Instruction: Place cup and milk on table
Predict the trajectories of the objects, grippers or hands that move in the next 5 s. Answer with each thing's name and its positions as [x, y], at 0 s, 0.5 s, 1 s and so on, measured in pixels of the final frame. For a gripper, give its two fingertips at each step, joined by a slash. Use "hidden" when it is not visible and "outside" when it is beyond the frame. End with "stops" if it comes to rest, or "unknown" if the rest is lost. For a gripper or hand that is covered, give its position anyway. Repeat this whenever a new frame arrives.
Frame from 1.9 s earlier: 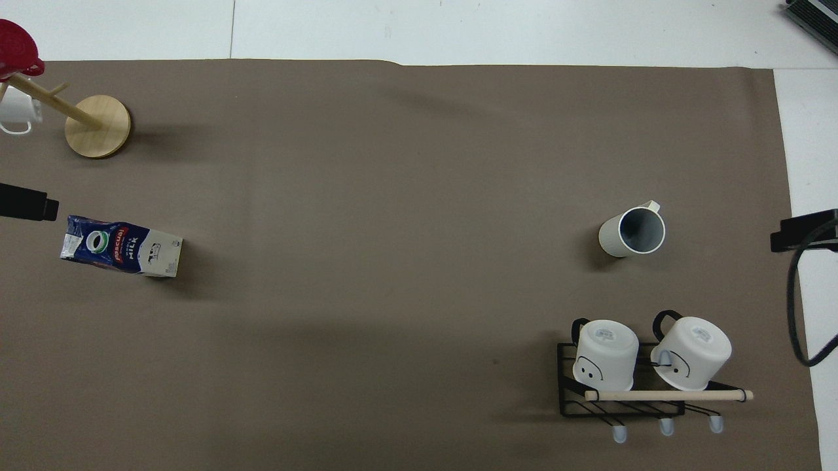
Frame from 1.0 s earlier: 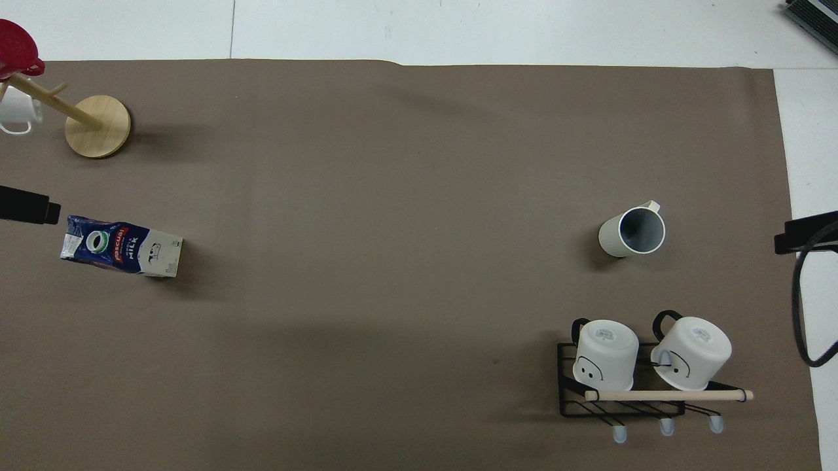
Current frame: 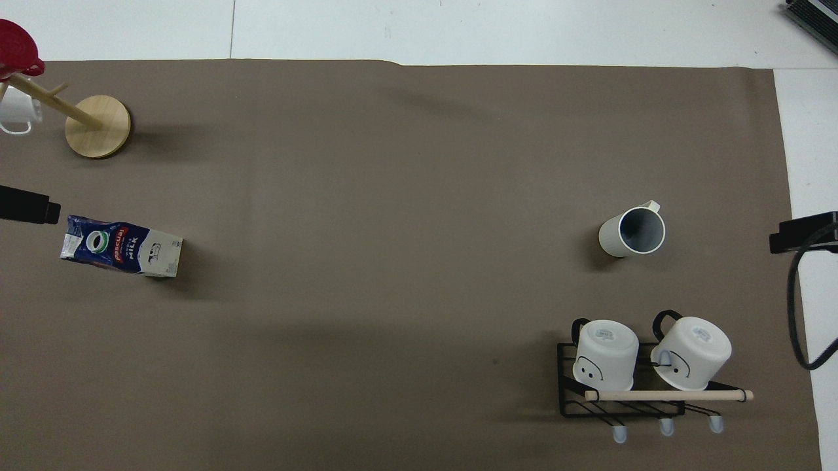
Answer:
white cup with dark interior: [632, 232] [632, 232] [632, 232] [632, 232] [632, 232] [632, 232] [632, 232] [616, 221] [571, 222] hidden hidden
robot's right gripper: outside/[777, 244] [787, 238]/[717, 234] [682, 226]/[625, 224] [652, 230]/[601, 231] [641, 231]/[592, 233] [632, 235]/[592, 237] [611, 234]/[608, 235] [598, 227]/[596, 228] [562, 218]/[560, 218] [494, 238]/[492, 238] [449, 252]/[447, 253]

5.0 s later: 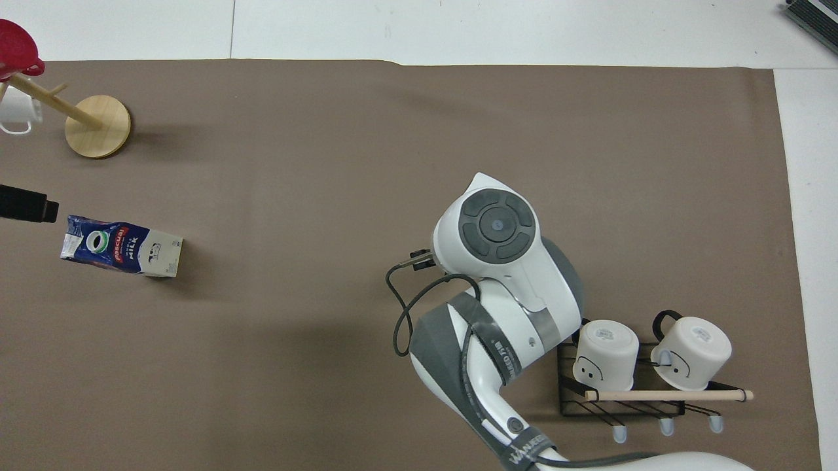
robot's left gripper: [42, 210]/outside [42, 210]/outside [42, 210]/outside [42, 210]/outside [42, 210]/outside [42, 210]/outside [40, 210]/outside [25, 214]/outside [63, 217]/outside [96, 221]/[34, 217] [113, 231]/[55, 226]
robot's right gripper: [448, 253]/[446, 253] [424, 261]/[422, 262] [424, 264]/[422, 264] [417, 268]/[415, 268] [427, 263]/[410, 269] [437, 255]/[402, 265] [481, 245]/[427, 253] [591, 234]/[531, 231] [678, 225]/[617, 211] [746, 224]/[675, 208] outside/[765, 212]

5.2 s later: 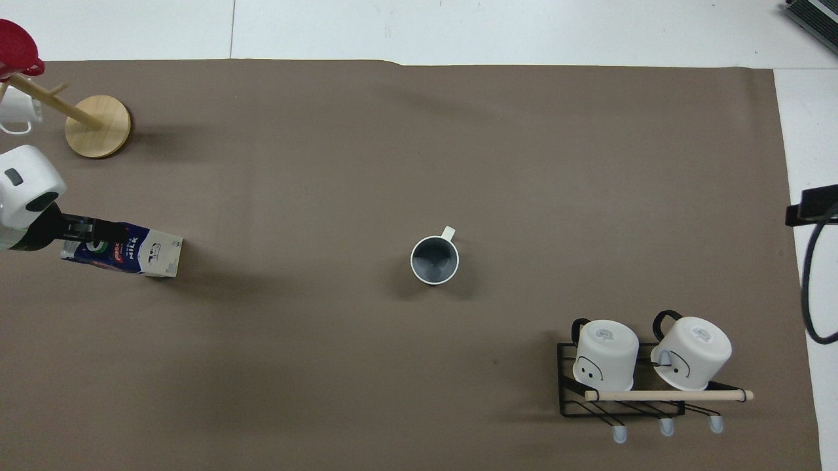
blue and white milk carton: [122, 247] [121, 246] [144, 230] [238, 220] [308, 219] [345, 228] [363, 232] stops
robot's left gripper: [117, 234]/[59, 229] [112, 234]/[79, 231] [130, 217]/[100, 213] [243, 208]/[213, 206] [313, 204]/[285, 204] [351, 214]/[324, 214] [369, 222]/[341, 222] [384, 221]/[328, 220] [304, 214]/[239, 214] [177, 224]/[107, 215] [85, 219]/[3, 209]
robot's right gripper: outside/[796, 217] outside/[784, 225] outside/[775, 247] outside/[761, 252] [837, 260]/[759, 252] outside/[762, 242] stops

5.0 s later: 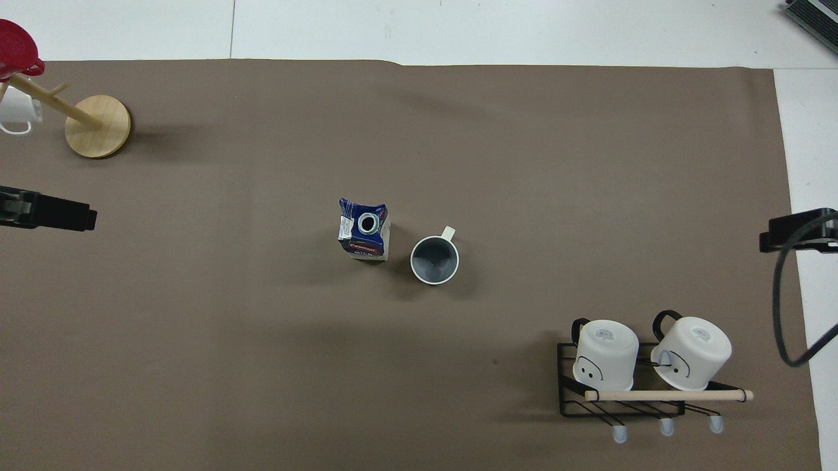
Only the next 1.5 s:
robot's left gripper: [84, 218]/[1, 209] [45, 210]/outside stops

